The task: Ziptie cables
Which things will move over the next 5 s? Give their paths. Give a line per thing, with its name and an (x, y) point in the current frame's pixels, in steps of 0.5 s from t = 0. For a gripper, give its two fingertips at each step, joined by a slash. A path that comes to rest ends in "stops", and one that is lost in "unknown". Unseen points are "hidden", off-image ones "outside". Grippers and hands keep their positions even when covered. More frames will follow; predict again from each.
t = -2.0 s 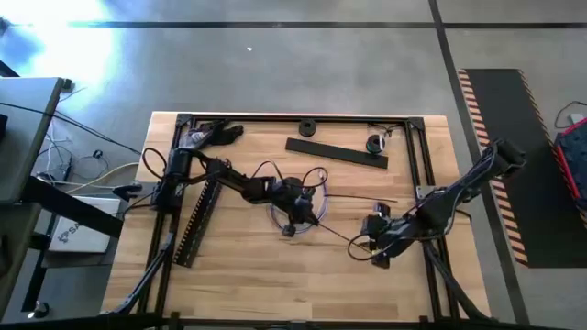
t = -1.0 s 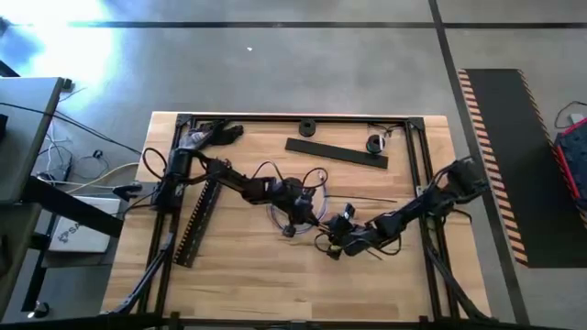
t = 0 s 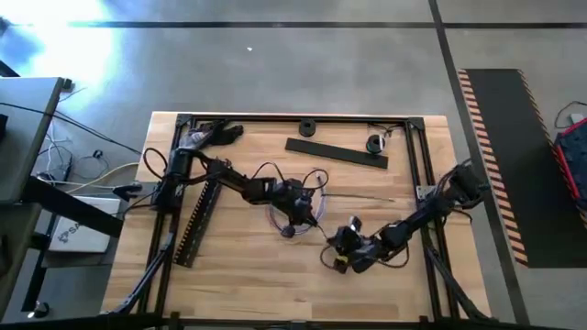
black zip tie: (338, 253) (340, 257) (343, 261) (343, 266) (343, 266) (343, 266) (343, 266) (343, 266) (342, 268) stops
black zip tie: (358, 196) (361, 202) (365, 207) (366, 208) (366, 210) (365, 213) (365, 215) (364, 213) (364, 214) (365, 219) (364, 221)
left gripper: (317, 224)/(315, 226) (319, 216)/(316, 223) (320, 209)/(317, 220) (325, 207)/(322, 216) (326, 203)/(325, 211) (328, 202)/(327, 211) (330, 201)/(329, 210) (330, 202)/(329, 208) stops
right gripper: (327, 239)/(327, 242) (336, 240)/(337, 249) (344, 241)/(347, 257) (353, 215)/(350, 230) (345, 206)/(344, 217) (339, 201)/(338, 213) (334, 195)/(333, 208) (334, 199)/(333, 210) (335, 203)/(335, 211) (335, 205)/(334, 214) (336, 207)/(334, 219)

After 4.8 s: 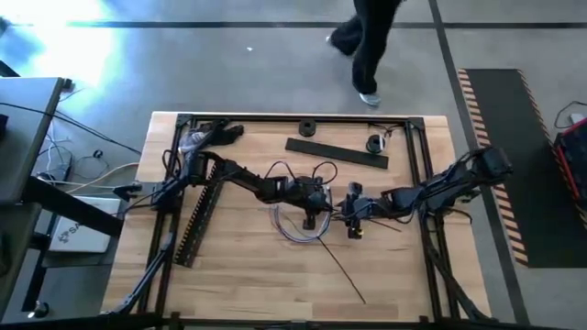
blue and white cable bundle: (304, 225) (303, 226) (302, 227) (301, 227) (301, 227) (301, 227) (301, 227) (301, 227) (301, 227) (301, 232) (302, 243)
black zip tie: (341, 270) (338, 271) (335, 273) (333, 274) (333, 275) (333, 275) (333, 275) (333, 275) (333, 275) (331, 279) (326, 290)
black zip tie: (365, 219) (363, 223) (362, 227) (360, 230) (361, 228) (361, 228) (361, 228) (361, 228) (361, 228) (362, 237) (362, 259)
black slotted cable duct: (202, 214) (202, 214) (202, 214) (202, 214) (202, 214) (202, 214) (204, 214) (227, 209) (261, 193) (280, 188) (289, 201)
left gripper: (331, 206)/(330, 210) (329, 206)/(329, 210) (328, 205)/(327, 211) (322, 197)/(322, 206) (272, 199)/(268, 214) (229, 211)/(244, 229) (215, 208)/(228, 219) (230, 201)/(239, 210) (269, 184)/(274, 196) (291, 180)/(294, 193) (293, 193)/(294, 208)
right gripper: (334, 204)/(332, 217) (339, 211)/(338, 221) (345, 218)/(344, 224) (350, 224)/(349, 227) (345, 219)/(340, 233) (339, 218)/(337, 232) (339, 216)/(337, 229) (338, 215)/(337, 228) (338, 216)/(336, 228) (338, 219)/(338, 231) (339, 224)/(342, 239)

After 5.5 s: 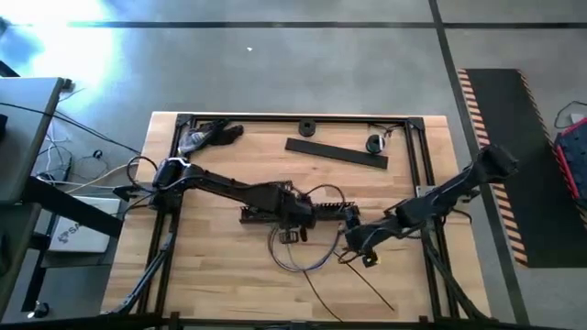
blue and white cable bundle: (304, 254) (304, 253) (305, 252) (306, 251) (309, 250) (310, 251) (311, 251) (313, 250) (316, 248) (321, 246) (325, 243)
black zip tie: (322, 300) (321, 297) (320, 294) (319, 291) (331, 290) (344, 290) (347, 290) (345, 289) (339, 288) (332, 286) (333, 281)
black zip tie: (363, 280) (363, 275) (362, 268) (361, 261) (366, 260) (379, 270) (383, 274) (373, 274) (349, 270) (333, 258) (342, 236)
left gripper: (294, 206)/(294, 222) (289, 221)/(290, 234) (282, 228)/(285, 236) (276, 235)/(280, 238) (285, 245)/(287, 252) (305, 250)/(306, 263) (309, 257)/(310, 271) (307, 261)/(308, 275) (310, 256)/(310, 270) (309, 248)/(309, 262) (298, 245)/(298, 260)
right gripper: (340, 229)/(347, 246) (341, 230)/(346, 242) (345, 231)/(349, 240) (348, 233)/(351, 238) (351, 231)/(353, 235) (356, 235)/(358, 238) (359, 233)/(361, 237) (360, 230)/(361, 234) (362, 230)/(363, 233) (367, 229)/(368, 233) (374, 227)/(376, 230)

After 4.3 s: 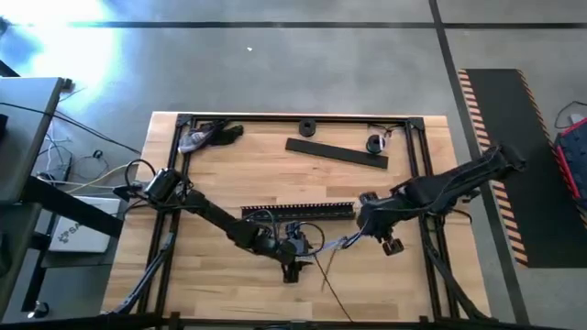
blue and white cable bundle: (319, 247) (324, 244) (325, 241) (314, 237) (304, 237) (294, 256) (297, 247) (299, 236) (298, 216) stops
black zip tie: (332, 288) (333, 283) (327, 277) (290, 268) (274, 267) (326, 288) (302, 285) (285, 279) (291, 260) (291, 258) (292, 255)
black zip tie: (330, 265) (339, 243) (342, 226) (323, 230) (303, 243) (283, 282) (306, 276) (324, 268) (317, 255) stops
left gripper: (313, 249)/(313, 263) (302, 246)/(302, 261) (289, 243)/(289, 259) (272, 239)/(272, 255) (259, 241)/(259, 254) (260, 257)/(260, 262) (259, 247)/(259, 252) (258, 236)/(258, 241) (260, 218)/(260, 224) (253, 216)/(253, 222) (246, 214)/(246, 220)
right gripper: (364, 230)/(366, 234) (372, 228)/(374, 231) (374, 226)/(376, 230) (354, 227)/(354, 234) (334, 230)/(334, 239) (316, 235)/(319, 244) (329, 232)/(330, 238) (338, 227)/(339, 230) (334, 210)/(335, 214) stops

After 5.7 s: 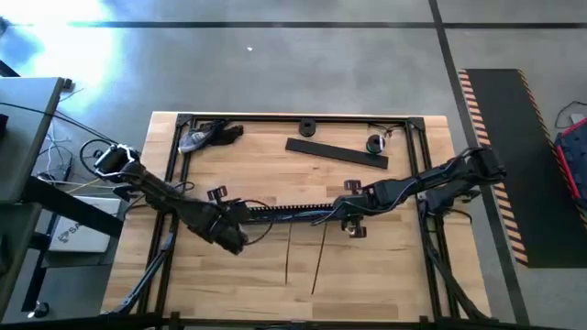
black zip tie: (288, 250) (299, 244) stops
black zip tie: (320, 255) (327, 236) (326, 248) stops
flat black duct cover: (337, 153) (337, 153) (337, 153) (337, 153) (337, 153) (336, 153) (332, 163) (330, 168) (330, 168) (329, 169) (328, 174)
left gripper: (242, 213)/(243, 217) (244, 214)/(245, 219) (248, 217)/(249, 222) (256, 217)/(257, 221) (259, 217)/(260, 220) (262, 215)/(263, 219) (262, 214)/(263, 218) (262, 214)/(263, 218) (262, 214)/(263, 218) (260, 212)/(262, 219) (254, 207)/(257, 221)
right gripper: (337, 212)/(338, 215) (338, 214)/(338, 217) (355, 209)/(356, 214) (352, 182)/(352, 188) (350, 153)/(348, 168) (346, 147)/(342, 161) (339, 156)/(336, 169) (339, 162)/(335, 175) (340, 163)/(336, 177) (341, 165)/(337, 178) (340, 169)/(335, 183)

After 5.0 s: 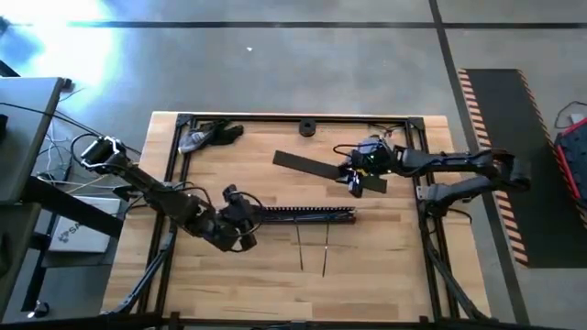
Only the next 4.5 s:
flat black duct cover: (329, 171) (313, 197) (300, 215) stops
left gripper: (254, 207)/(258, 222) (251, 202)/(251, 217) (244, 202)/(242, 219) (241, 204)/(240, 222) (241, 202)/(240, 221) (243, 203)/(243, 220) (245, 204)/(245, 220) (244, 204)/(244, 219) (248, 205)/(248, 219) (251, 205)/(250, 219)
right gripper: (341, 167)/(337, 181) (324, 190)/(321, 206) (308, 207)/(307, 223) stops

